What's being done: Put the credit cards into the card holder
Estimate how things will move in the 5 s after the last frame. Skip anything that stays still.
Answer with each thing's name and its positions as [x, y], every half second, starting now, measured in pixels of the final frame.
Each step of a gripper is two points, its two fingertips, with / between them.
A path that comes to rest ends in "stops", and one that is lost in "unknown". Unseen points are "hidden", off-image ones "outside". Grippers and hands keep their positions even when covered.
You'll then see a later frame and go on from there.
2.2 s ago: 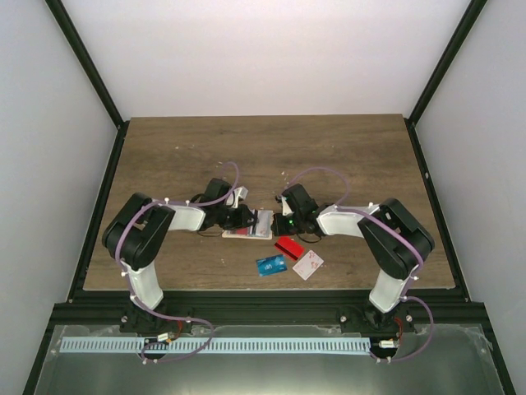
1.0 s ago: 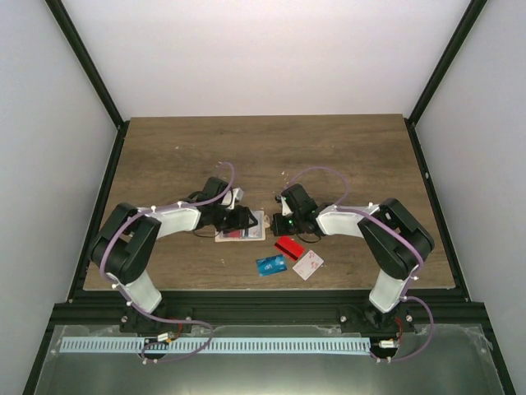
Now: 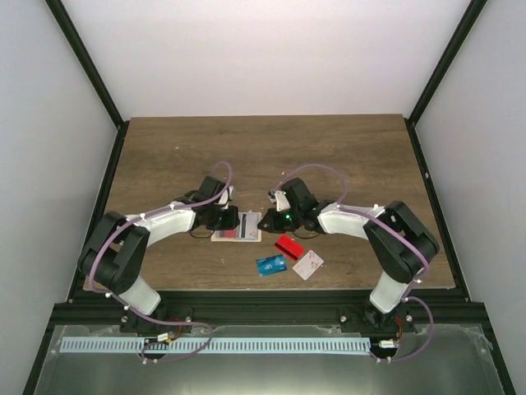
robot's right gripper: [258, 227]/[258, 227] [254, 230]/[259, 230] [254, 230]/[260, 230] [254, 229]/[259, 230] [254, 229]/[259, 229] [255, 227]/[260, 227] [253, 224]/[259, 224] [252, 226]/[257, 226] [249, 226]/[254, 226] [246, 224]/[252, 224] [242, 224]/[249, 224]

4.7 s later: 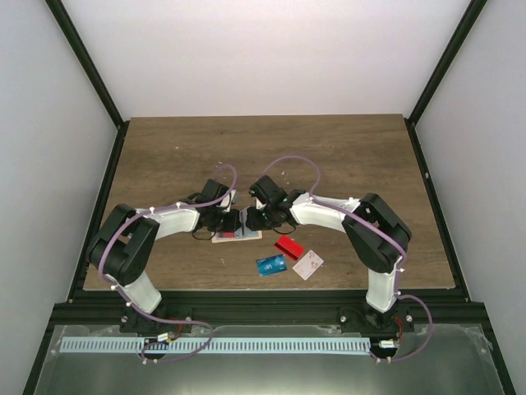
blue credit card: [271, 265] [271, 265] [271, 265] [271, 265] [271, 265] [271, 265] [275, 271] [280, 281] [282, 286] [283, 283] [278, 247]
robot's left gripper: [239, 225]/[240, 225] [234, 222]/[235, 222] [218, 212]/[220, 211] [206, 216]/[209, 215] [240, 231]/[245, 232] [260, 254]/[266, 257] [270, 257]/[276, 261] [280, 268]/[284, 273] [283, 274]/[287, 277] [278, 282]/[282, 284] [242, 229]/[250, 230]
robot's right gripper: [246, 225]/[252, 224] [239, 223]/[245, 223] [224, 221]/[230, 220] [211, 224]/[217, 223] [250, 229]/[263, 226] [278, 276]/[294, 278] [275, 289]/[292, 296] [273, 286]/[288, 295] [280, 286]/[288, 293] [287, 286]/[288, 287] [282, 246]/[282, 246]

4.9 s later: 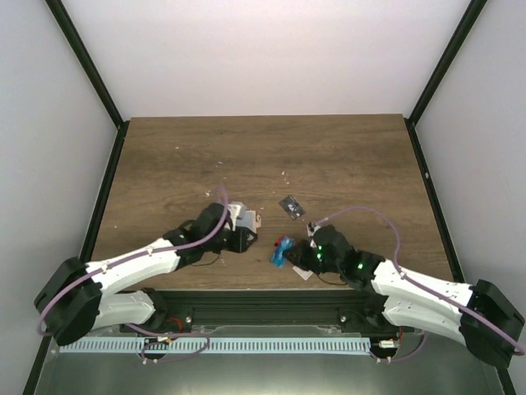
blue credit card: [282, 251] [253, 220] [244, 218] [241, 220] [238, 221] [234, 223] [232, 222] stops
robot's left gripper: [250, 236]/[257, 237] [201, 217]/[207, 215] [199, 220]/[203, 219] [203, 217]/[207, 216] [205, 217]/[209, 216] [207, 217]/[210, 216] [208, 216]/[211, 215] stops
robot's right gripper: [284, 253]/[284, 253] [252, 218]/[252, 218] [246, 220]/[246, 220] [243, 220]/[243, 220] [241, 222]/[241, 222] [238, 223]/[238, 223] [234, 222]/[234, 222] [234, 223]/[234, 223] stops

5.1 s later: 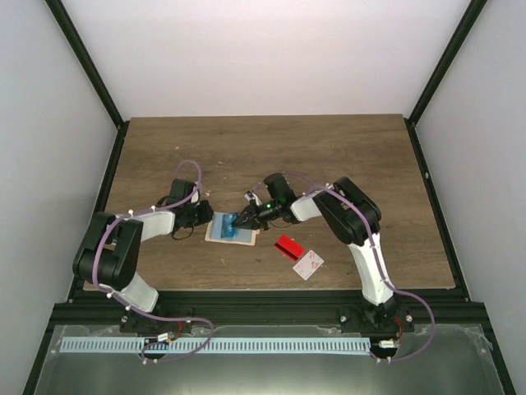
robot's left gripper: [211, 214]/[213, 213] [211, 213]/[213, 213] [211, 213]/[214, 213] [212, 215]/[214, 215] [211, 220]/[213, 219] [213, 221]/[215, 221] [212, 225]/[214, 224] [205, 233]/[214, 230] [206, 237]/[216, 235] [210, 233]/[219, 231] [213, 227]/[222, 224]
robot's right gripper: [232, 226]/[232, 226] [228, 225]/[228, 226] [228, 223]/[238, 226] [236, 221]/[245, 222] [242, 227]/[242, 227] [238, 226]/[238, 226] [236, 225]/[237, 225] [246, 220]/[263, 216] [251, 229]/[267, 223] [260, 225]/[261, 225] [260, 226]/[260, 225]

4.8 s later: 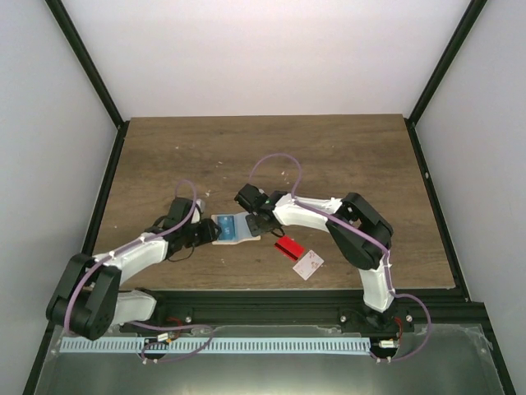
beige card holder: [236, 228] [236, 225] [240, 225] [248, 227] [250, 227] stops
robot's left gripper: [212, 232]/[221, 230] [219, 223]/[228, 220] [236, 226]/[244, 225] [242, 226]/[243, 226] [247, 226]/[249, 226] [247, 225]/[248, 225] [249, 223]/[251, 223] [249, 225]/[251, 225] [255, 215]/[262, 216] [262, 223]/[269, 224] [265, 223]/[269, 224]
robot's right gripper: [260, 226]/[261, 225] [256, 226]/[257, 226] [258, 226]/[259, 226] [265, 229]/[265, 229] [261, 225]/[266, 225] [259, 223]/[265, 222] [256, 221]/[259, 221] [264, 233]/[264, 233] [280, 235]/[283, 235] [286, 233]/[289, 234] [287, 234]/[290, 235]

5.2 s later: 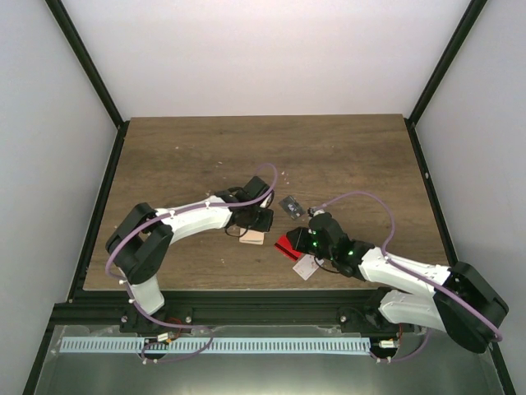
robot's left gripper: [266, 223]/[267, 223] [266, 221]/[267, 221] [263, 222]/[264, 222] [260, 219]/[260, 219] [254, 217]/[255, 217] [253, 217]/[253, 217] [252, 219]/[253, 219] [251, 219]/[252, 219] [251, 219]/[251, 219] [247, 220]/[248, 220] [247, 221]/[247, 221]
robot's right gripper: [287, 234]/[290, 235] [267, 239]/[269, 239] [258, 233]/[258, 233] [259, 231]/[259, 231] [258, 229]/[258, 229] [257, 229]/[257, 229] stops

